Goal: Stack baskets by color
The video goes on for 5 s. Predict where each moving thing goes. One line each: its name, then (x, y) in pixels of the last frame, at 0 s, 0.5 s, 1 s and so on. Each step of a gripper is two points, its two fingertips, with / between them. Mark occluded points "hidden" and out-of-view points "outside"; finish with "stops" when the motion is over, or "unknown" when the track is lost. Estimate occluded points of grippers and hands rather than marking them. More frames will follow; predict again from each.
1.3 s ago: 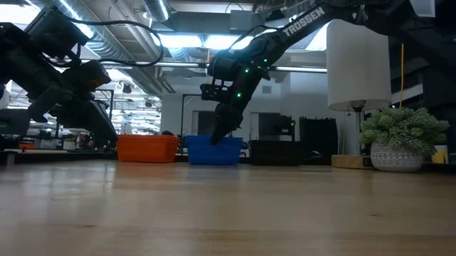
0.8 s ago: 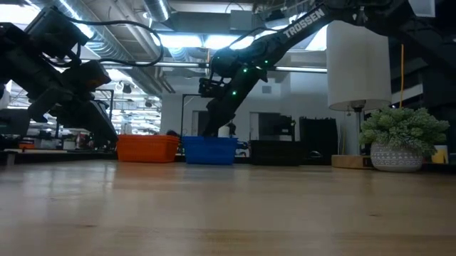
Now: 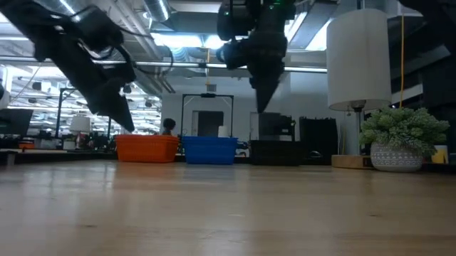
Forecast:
left gripper: (130, 132)/(134, 130) (143, 147)/(147, 146) (152, 147)/(155, 145) (148, 131)/(151, 129) (125, 89)/(126, 90) (101, 47)/(102, 50) (94, 35)/(95, 39) (99, 43)/(99, 46) (103, 50)/(102, 54) stops
right gripper: (261, 113)/(259, 112) (275, 108)/(271, 107) (280, 106)/(276, 105) (291, 91)/(287, 91) (310, 58)/(309, 59) (330, 25)/(330, 28) (347, 15)/(348, 19) (362, 21)/(363, 25) (377, 27)/(379, 31) (381, 40)/(383, 44) (378, 54)/(379, 58)

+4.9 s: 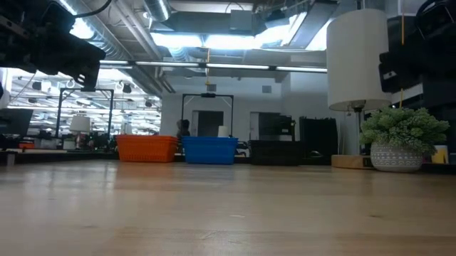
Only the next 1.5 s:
right gripper: (379, 55)/(380, 58) (373, 51)/(374, 55) (370, 53)/(370, 57) (369, 53)/(370, 58)

